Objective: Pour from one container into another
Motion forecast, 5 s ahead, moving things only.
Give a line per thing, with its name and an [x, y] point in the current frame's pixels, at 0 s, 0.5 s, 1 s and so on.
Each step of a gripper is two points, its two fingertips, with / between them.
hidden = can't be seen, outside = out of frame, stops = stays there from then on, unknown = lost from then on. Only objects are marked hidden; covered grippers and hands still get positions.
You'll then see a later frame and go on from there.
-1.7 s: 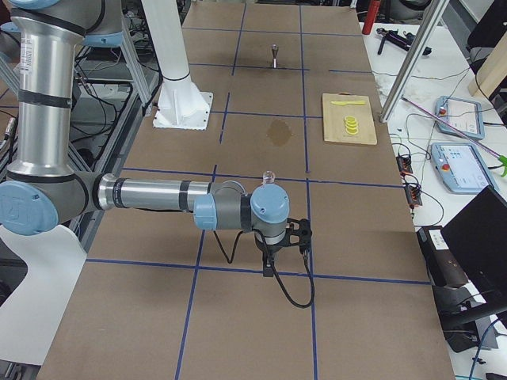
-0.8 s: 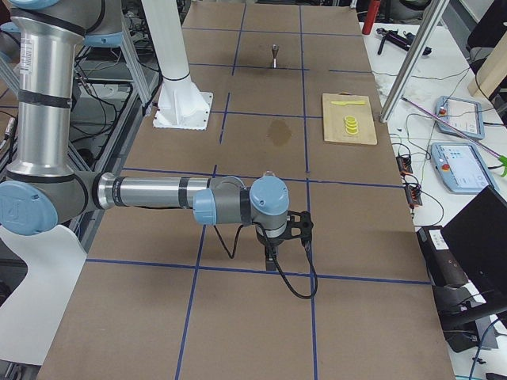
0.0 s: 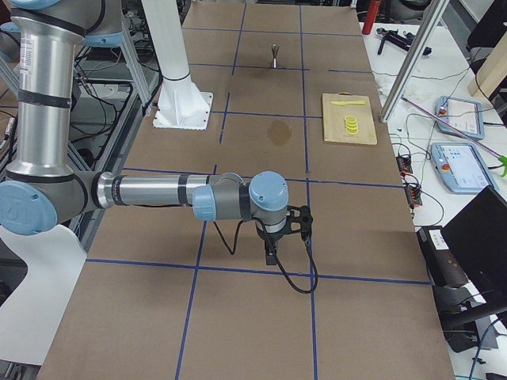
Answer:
robot's left gripper: outside outside outside [288, 8]/[287, 14] [269, 17]/[271, 24] [255, 35]/[258, 42] [258, 42]/[262, 49] [265, 51]/[269, 59] [268, 53]/[271, 61] [269, 57]/[272, 65] [274, 54]/[277, 62]
robot's right gripper: [272, 231]/[272, 259] [273, 226]/[274, 254] [273, 223]/[274, 250] [273, 222]/[274, 250] [272, 221]/[274, 249] [273, 218]/[275, 245] [274, 211]/[276, 238] [274, 203]/[276, 230] stops

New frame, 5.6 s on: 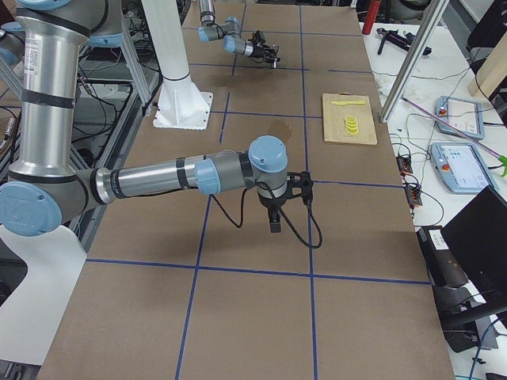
robot's right gripper: [274, 202]/[276, 228] [274, 202]/[276, 228] [274, 201]/[276, 228] [275, 201]/[277, 227] [270, 185]/[271, 209] [264, 173]/[264, 196] [265, 160]/[267, 181] [266, 159]/[268, 179] [262, 160]/[264, 180] [257, 168]/[257, 186] [257, 171]/[257, 189]

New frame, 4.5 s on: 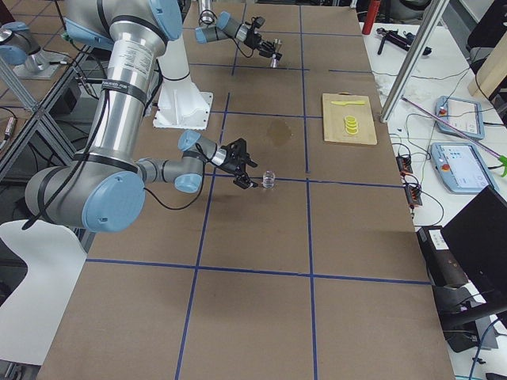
robot's right gripper: [257, 168]/[257, 186] [257, 171]/[257, 189] [256, 172]/[259, 188] [256, 172]/[261, 187] [257, 169]/[262, 184] [259, 170]/[264, 186] [264, 169]/[269, 185] [269, 169]/[273, 184] [272, 170]/[275, 186] stops

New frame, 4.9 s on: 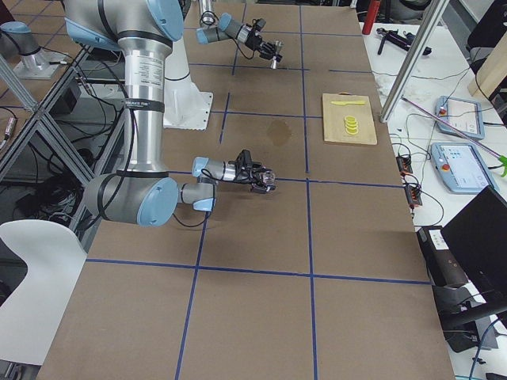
steel jigger: [276, 55] [276, 55] [276, 55] [276, 56] [276, 58] [276, 61] [275, 65] [275, 72] [275, 77] [275, 83] [275, 87]
small clear glass cup: [269, 180] [269, 180] [269, 180] [271, 174] [275, 162] [280, 150] [283, 130] [283, 105] [284, 100] [284, 95] [284, 92]
robot's left gripper: [281, 60]/[280, 62] [281, 60]/[280, 62] [281, 60]/[280, 62] [281, 60]/[280, 62] [281, 60]/[280, 61] [280, 61]/[279, 63] [280, 70]/[279, 72] [279, 78]/[278, 80] [278, 84]/[277, 86] [279, 88]/[277, 90] [280, 95]/[278, 98]
robot's right gripper: [272, 173]/[275, 188] [272, 173]/[275, 188] [273, 175]/[276, 186] [273, 176]/[276, 185] [276, 168]/[278, 177] [282, 155]/[287, 162] [286, 125]/[293, 130] [285, 101]/[291, 105] [285, 98]/[292, 101] [285, 95]/[292, 97] [286, 87]/[293, 89]

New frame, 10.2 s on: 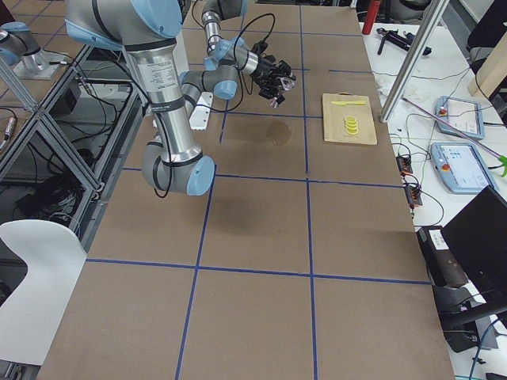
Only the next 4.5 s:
steel jigger: [277, 94] [277, 94] [277, 94] [278, 94] [278, 94] [278, 94] [279, 92] [281, 89] [286, 82] [292, 73]
small clear glass cup: [288, 82] [288, 82] [288, 81] [288, 80] [288, 78] [289, 76] [292, 73] [296, 71] [297, 79] [296, 90]
robot's left gripper: [283, 102]/[280, 104] [283, 102]/[280, 104] [283, 102]/[280, 104] [283, 102]/[280, 105] [283, 102]/[281, 104] [284, 102]/[281, 104] [284, 100]/[282, 102] [286, 97]/[284, 99] [290, 91]/[288, 93] [297, 79]/[295, 81]
robot's right gripper: [288, 86]/[295, 80] [289, 86]/[296, 79] [290, 84]/[297, 78] [290, 83]/[296, 77] [290, 81]/[296, 75] [289, 78]/[296, 73] [292, 75]/[299, 70] [298, 72]/[304, 70] [303, 72]/[308, 74] [302, 86]/[306, 91]

